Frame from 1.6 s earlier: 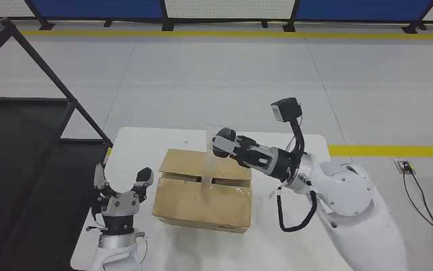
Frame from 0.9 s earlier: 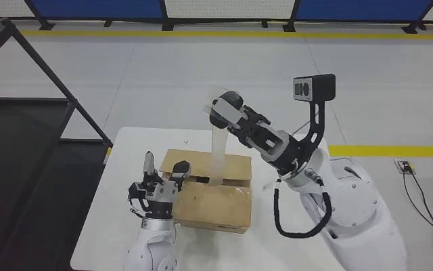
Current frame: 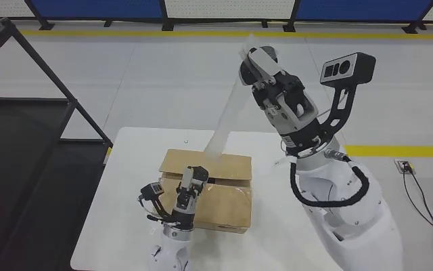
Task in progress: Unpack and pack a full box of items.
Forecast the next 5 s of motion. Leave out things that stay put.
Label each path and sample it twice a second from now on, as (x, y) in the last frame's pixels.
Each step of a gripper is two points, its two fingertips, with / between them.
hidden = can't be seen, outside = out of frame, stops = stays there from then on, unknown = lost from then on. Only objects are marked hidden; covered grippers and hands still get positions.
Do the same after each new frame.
clear tape strip: (232, 104) (234, 105) (237, 106) (242, 108) (240, 117) (232, 130) (230, 135) (218, 155) (212, 174) (209, 193) (206, 197)
left gripper: (189, 168)/(202, 169) (201, 171)/(203, 167) (210, 169)/(206, 165) (210, 164)/(207, 164) (200, 162)/(197, 163) (187, 162)/(181, 162) (181, 163)/(176, 163) (167, 171)/(162, 169) (157, 173)/(153, 170) (148, 173)/(144, 171) (144, 178)/(141, 175)
right gripper: (252, 51)/(252, 56) (251, 48)/(252, 54) (253, 46)/(253, 52) (260, 48)/(260, 54) (268, 66)/(266, 71) (271, 95)/(269, 100) (273, 105)/(271, 109) (269, 137)/(269, 142) (264, 156)/(264, 161) (258, 172)/(259, 176) (251, 172)/(251, 175)

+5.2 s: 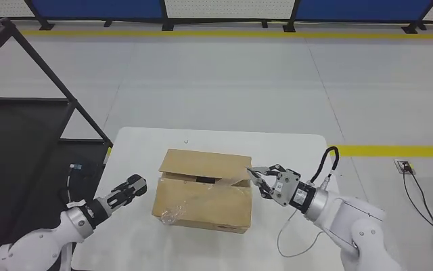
clear tape strip: (205, 195) (219, 179) (231, 166) (244, 143) (266, 116) (274, 115) (281, 113) (288, 110) (293, 104) (299, 100) (302, 99)
left gripper: (144, 180)/(141, 178) (156, 179)/(153, 183) (155, 167)/(156, 181) (163, 160)/(165, 175) (186, 157)/(185, 170) (204, 160)/(204, 173) (222, 163)/(223, 175) (234, 164)/(235, 175) (236, 159)/(238, 173) (246, 161)/(249, 175) (251, 159)/(253, 169)
right gripper: (248, 168)/(248, 171) (253, 147)/(253, 150) (263, 133)/(262, 136) (281, 113)/(282, 114) (309, 89)/(313, 87) (319, 84)/(323, 82) (328, 78)/(333, 76) (337, 74)/(341, 71) (342, 69)/(347, 67) (350, 67)/(353, 65) (355, 67)/(358, 65)

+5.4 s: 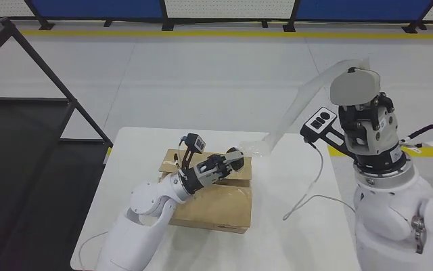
clear tape strip: (299, 102) (264, 102) (225, 122) (198, 137) (188, 143) (178, 149) (173, 151) (171, 158) (175, 162) stops
left gripper: (242, 154)/(239, 152) (185, 127)/(182, 127) (158, 126)/(156, 127) (144, 125)/(141, 127) (146, 125)/(144, 127) (148, 125)/(146, 127) (143, 125)/(142, 127) (136, 136)/(135, 137) (144, 144)/(143, 144) (148, 144)/(147, 145) (143, 143)/(142, 144)
right gripper: (352, 72)/(355, 70) (313, 125)/(348, 75) (302, 141)/(337, 91) (294, 153)/(325, 105) (287, 160)/(312, 114) (281, 166)/(298, 123) (276, 165)/(274, 127) (247, 158)/(285, 148) (221, 186)/(262, 154) (209, 205)/(241, 170) (196, 203)/(223, 176)

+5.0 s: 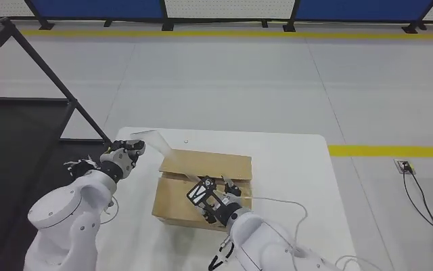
clear tape strip: (177, 164) (175, 162) (172, 161) (171, 156) (180, 156) (183, 159) (185, 162) (194, 172) (201, 179) (198, 180) (194, 178)
left gripper: (143, 143)/(142, 144) (142, 142)/(140, 142) (137, 140)/(135, 140) (133, 135)/(131, 135) (134, 143)/(136, 147) (135, 152)/(139, 156) (137, 158)/(140, 161) (135, 170)/(138, 173) (143, 179)/(141, 180) (143, 179)/(141, 180) (141, 182)/(139, 182)
right gripper: (196, 203)/(223, 176) (194, 201)/(219, 177) (200, 192)/(209, 184) (202, 187)/(205, 185) (220, 182)/(221, 180) (223, 178)/(224, 177) (227, 184)/(226, 179) (242, 190)/(240, 184) (248, 198)/(245, 192) (236, 205)/(233, 199) (230, 199)/(229, 194)

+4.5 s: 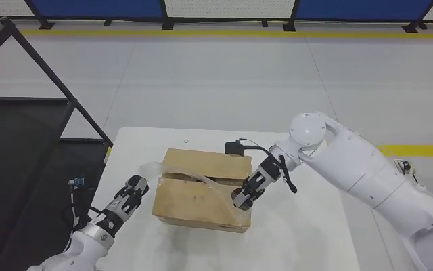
clear tape strip: (198, 180) (194, 178) (191, 176) (190, 175) (190, 175) (190, 176) (190, 178) stops
right gripper: (236, 205)/(233, 199) (230, 199)/(229, 194) (225, 193)/(226, 190) (220, 189)/(221, 187) (215, 186)/(216, 184) (213, 185)/(213, 183) (216, 190)/(217, 187) (217, 189)/(218, 187) (217, 187)/(217, 185) (218, 186)/(218, 183) (222, 184)/(222, 182)

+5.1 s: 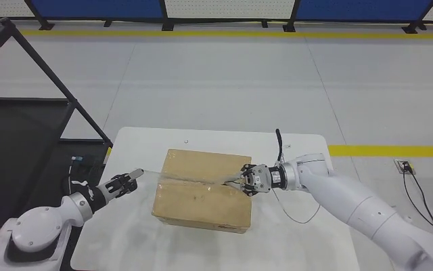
left gripper: (143, 171)/(136, 184) (143, 169)/(136, 183) (142, 169)/(135, 183) (139, 168)/(131, 185) (153, 181)/(141, 201) (158, 182)/(145, 201) (168, 193)/(152, 203) (152, 189)/(114, 185) (134, 181)/(92, 175) (131, 180)/(94, 174) (140, 180)/(111, 173)
right gripper: (223, 184)/(223, 182) (227, 183)/(227, 180) (232, 180)/(232, 177) (235, 180)/(234, 177) (235, 187)/(231, 183) (238, 199)/(229, 165) (242, 196)/(227, 163) (244, 197)/(228, 165) (245, 195)/(230, 163) (244, 193)/(228, 161) (245, 191)/(229, 159)

